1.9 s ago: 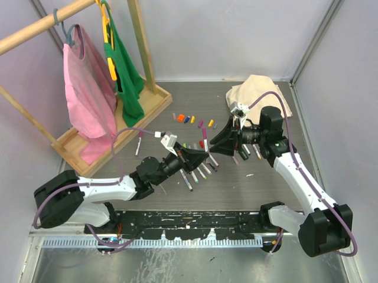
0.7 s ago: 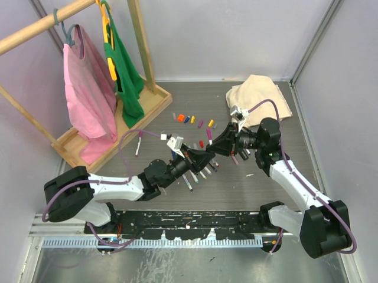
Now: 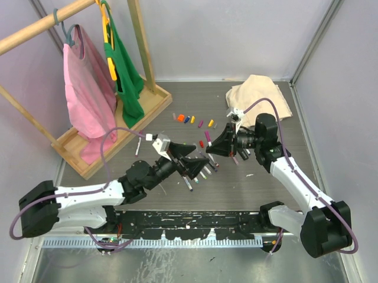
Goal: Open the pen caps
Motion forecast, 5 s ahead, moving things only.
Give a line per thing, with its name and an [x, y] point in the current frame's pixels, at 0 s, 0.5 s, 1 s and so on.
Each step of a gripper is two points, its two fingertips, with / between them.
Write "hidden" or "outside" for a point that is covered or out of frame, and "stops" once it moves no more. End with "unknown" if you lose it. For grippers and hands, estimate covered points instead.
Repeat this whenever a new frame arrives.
white pen body: [211, 148] [211, 149] [211, 149] [212, 149] [211, 145] [209, 146] [214, 145] [218, 146] [220, 151] [219, 155] [218, 156]
magenta pen cap: [207, 136] [206, 138] [206, 137] [207, 137] [205, 134] [178, 101] hidden hidden hidden hidden hidden
robot's left gripper: [196, 146]/[208, 157] [193, 131]/[202, 137] [202, 136]/[210, 137] [209, 136]/[211, 137] [205, 129]/[206, 129] [173, 95]/[174, 95] [179, 110]/[180, 110] [190, 129]/[191, 129] [194, 137]/[195, 137] [201, 136]/[202, 135] [202, 137]/[203, 137]
robot's right gripper: [206, 149]/[206, 148] [207, 152]/[207, 151] [207, 151]/[207, 150] [207, 151]/[207, 150] [206, 145]/[206, 143] [205, 148]/[206, 146] [210, 145]/[211, 144] [215, 147]/[216, 146] [217, 152]/[219, 151] [217, 155]/[218, 155] [216, 156]/[220, 154]

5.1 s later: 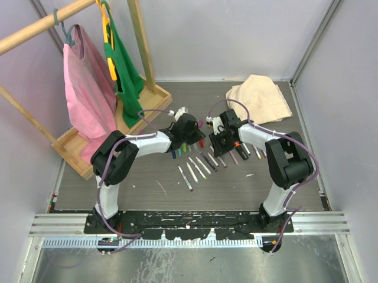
white pen body: hidden hidden hidden hidden hidden [138, 145] [138, 145] [139, 146] [143, 147] [154, 145] [176, 144]
magenta pen cap: [141, 134] hidden hidden hidden [141, 134] [141, 134] hidden hidden [144, 135] [153, 132] [176, 129]
robot's left gripper: [203, 137]/[204, 136] [204, 138]/[205, 138] [204, 140]/[207, 138] [203, 140]/[208, 138] [188, 135]/[196, 133] [147, 141]/[165, 143] [133, 149]/[145, 148] [138, 148]/[143, 147] [143, 148]/[144, 148] [154, 147]/[154, 147] [177, 147]/[178, 147]
robot's right gripper: [216, 156]/[220, 154] [216, 153]/[221, 150] [219, 141]/[225, 138] [219, 141]/[225, 138] [217, 140]/[223, 137] [216, 146]/[220, 142] [216, 146]/[220, 142] [216, 146]/[220, 142] [215, 147]/[219, 142] [213, 146]/[217, 142] [211, 147]/[213, 142]

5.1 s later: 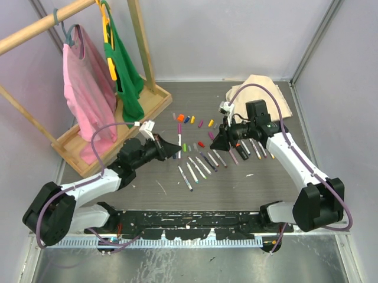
white pen body: [180, 144] [193, 144] [202, 146] [209, 146] [213, 144] [214, 144] [214, 146] [215, 149] stops
magenta pen cap: [180, 129] [191, 129] [200, 131] [206, 132] [210, 129] [211, 130] [210, 132] [209, 134] stops
robot's left gripper: [179, 147]/[180, 147] [194, 147]/[194, 147] [203, 151]/[204, 151] [210, 149]/[211, 149] [214, 147]/[215, 148] [216, 147]/[217, 147] [207, 150]/[216, 157] [194, 141]/[206, 153] [187, 138]/[198, 148] [194, 136]/[203, 141] [207, 137]/[214, 139]

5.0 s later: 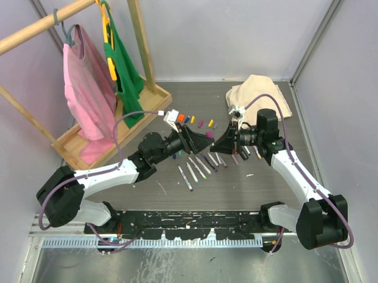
white pen body: [215, 150] [215, 150] [215, 150] [211, 151] [203, 157] [185, 172] [177, 177] stops
magenta pen cap: [209, 136] [209, 136] [209, 136] [193, 116] [178, 97] hidden hidden [163, 161] [165, 158] stops
robot's left gripper: [207, 137]/[214, 139] [206, 136]/[214, 137] [210, 133]/[213, 133] [204, 119]/[205, 119] [172, 100]/[174, 100] [158, 151]/[160, 150] [157, 159]/[158, 158] [162, 160]/[163, 159] [163, 156]/[166, 154] [161, 157]/[167, 153] [156, 147]/[167, 142]
robot's right gripper: [210, 148]/[211, 147] [211, 147]/[211, 146] [211, 147]/[211, 146] [208, 142]/[208, 140] [201, 155]/[201, 153] [177, 176]/[178, 176] [174, 179]/[175, 178] [176, 177]/[178, 176] [173, 176]/[177, 174] [172, 177]/[177, 174] [183, 156]/[188, 152]

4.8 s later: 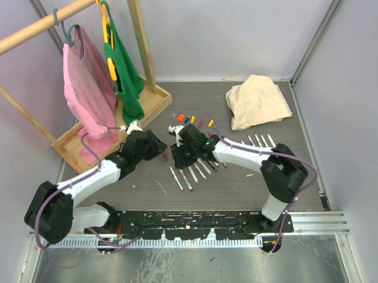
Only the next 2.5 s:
robot's left gripper: [158, 150]/[165, 145] [154, 144]/[170, 143] [145, 114]/[163, 120] [131, 106]/[150, 115] [127, 109]/[147, 120] unknown
robot's right gripper: [177, 166]/[181, 163] [220, 128]/[230, 121] [254, 91]/[278, 78] [257, 75]/[283, 63] [259, 73]/[285, 64] unknown

